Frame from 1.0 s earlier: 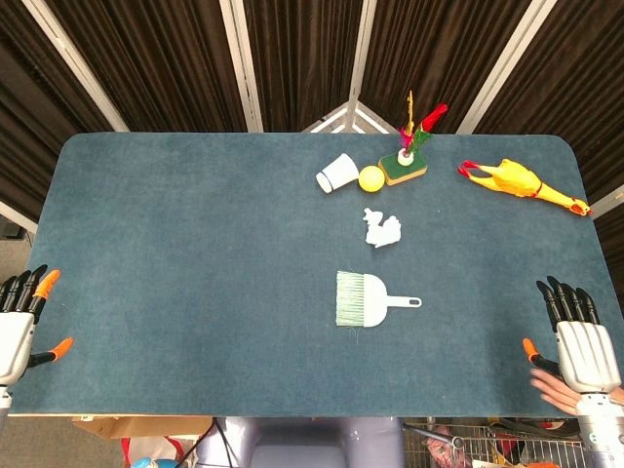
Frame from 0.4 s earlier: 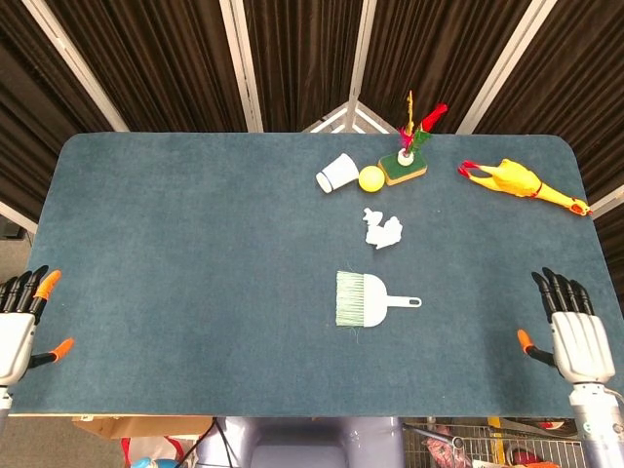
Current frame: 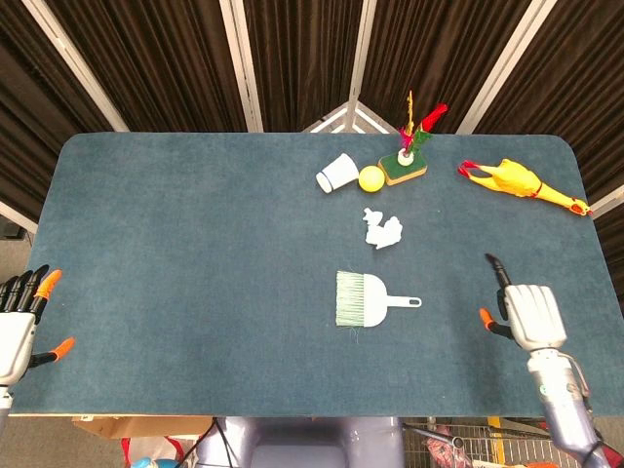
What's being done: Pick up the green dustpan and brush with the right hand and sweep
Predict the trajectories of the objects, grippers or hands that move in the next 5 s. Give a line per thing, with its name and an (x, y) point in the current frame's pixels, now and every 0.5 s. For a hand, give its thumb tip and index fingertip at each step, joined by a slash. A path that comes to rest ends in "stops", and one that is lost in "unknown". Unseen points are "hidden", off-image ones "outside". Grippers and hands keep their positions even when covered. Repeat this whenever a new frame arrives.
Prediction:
green hand brush: (369, 300) (369, 300) (369, 300) (369, 300) (370, 299) (374, 294) (376, 261) (370, 241) (394, 229) (463, 216) (448, 207)
small white paper wad: (372, 217) (372, 217) (372, 217) (372, 217) (372, 217) (372, 217) (372, 217) (372, 217) hidden (398, 218) (398, 218)
small white paper wad: (373, 235) (373, 235) (373, 235) (373, 235) (373, 235) (373, 235) (373, 235) hidden hidden (403, 231) (403, 231)
white paper wad: (383, 237) (383, 237) (383, 237) (383, 237) (383, 237) (383, 237) (383, 237) hidden hidden (418, 226) (418, 226)
white paper wad: (393, 229) (393, 229) (393, 229) (393, 229) (393, 229) (393, 229) (393, 229) (393, 229) (408, 232) (429, 228) hidden
right robot hand: (482, 309)/(487, 254) (428, 305)/(427, 283) (410, 317)/(411, 299) (407, 313)/(407, 297) (408, 309)/(408, 294) (412, 302)/(415, 290) (417, 271)/(420, 255) (408, 248)/(409, 232) (429, 236)/(431, 222) (498, 224)/(500, 210) (489, 214)/(491, 200)

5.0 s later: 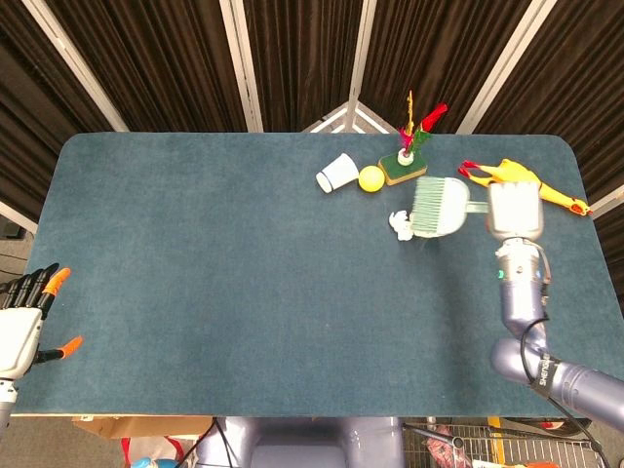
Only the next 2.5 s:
green hand brush: (448, 207) (413, 219) (433, 228) (510, 217) (506, 229) (438, 269)
small white paper wad: (398, 218) hidden (406, 218) (429, 221) stops
small white paper wad: (403, 231) hidden hidden (431, 238) (426, 243) (426, 243)
white paper wad: (418, 226) hidden hidden (449, 218) stops
white paper wad: hidden (436, 227) hidden (467, 217) stops
right robot hand: (489, 214)/(491, 200) (451, 226)/(452, 212) (468, 235)/(469, 221) (547, 228)/(549, 213) (552, 246)/(557, 227) (482, 283)/(487, 267)

